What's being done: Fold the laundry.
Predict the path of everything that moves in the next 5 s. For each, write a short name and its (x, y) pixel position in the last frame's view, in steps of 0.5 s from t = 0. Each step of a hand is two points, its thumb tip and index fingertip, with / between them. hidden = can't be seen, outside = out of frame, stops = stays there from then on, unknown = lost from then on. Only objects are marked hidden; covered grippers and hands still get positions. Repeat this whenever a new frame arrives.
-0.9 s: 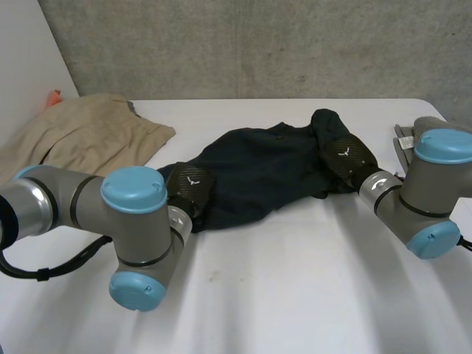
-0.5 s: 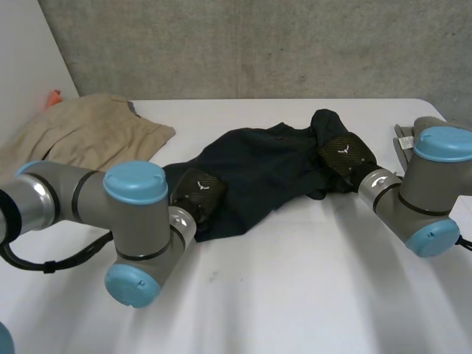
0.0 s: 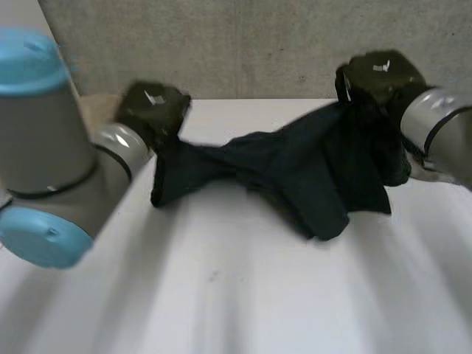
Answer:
dark navy shorts: (295, 161) (225, 193) (232, 201) (230, 205) (230, 198) (218, 183) (184, 122) (202, 183) (212, 220) (210, 219) (200, 212)
left robot hand: (171, 145)/(181, 127) (125, 122)/(128, 107) (136, 156)/(155, 105) (196, 260)/(204, 208) (233, 214)/(240, 196) (162, 164)/(171, 144) outside outside (147, 163)/(165, 90) (137, 324)/(157, 271) (135, 262)/(142, 239)
right robot hand: (350, 112)/(341, 94) (243, 150)/(235, 140) (320, 172)/(301, 100) (304, 271)/(292, 249) (323, 181)/(314, 164) (354, 139)/(344, 125) outside outside (335, 183)/(309, 128) (323, 273)/(292, 237) (300, 229)/(282, 206)

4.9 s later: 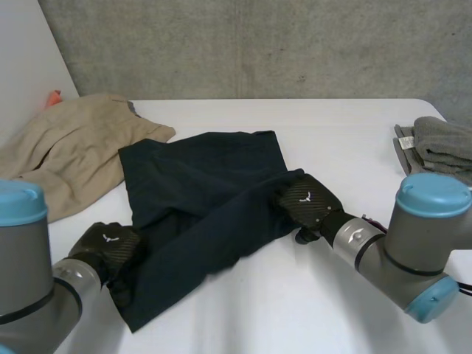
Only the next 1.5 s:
dark navy shorts: (201, 214) (199, 204) (228, 134) (251, 77)
left robot hand: (134, 271)/(142, 247) (136, 225)/(144, 205) outside outside
right robot hand: (299, 237)/(280, 212) (304, 195)/(291, 178) (347, 97)/(336, 81) (382, 18)/(372, 4)

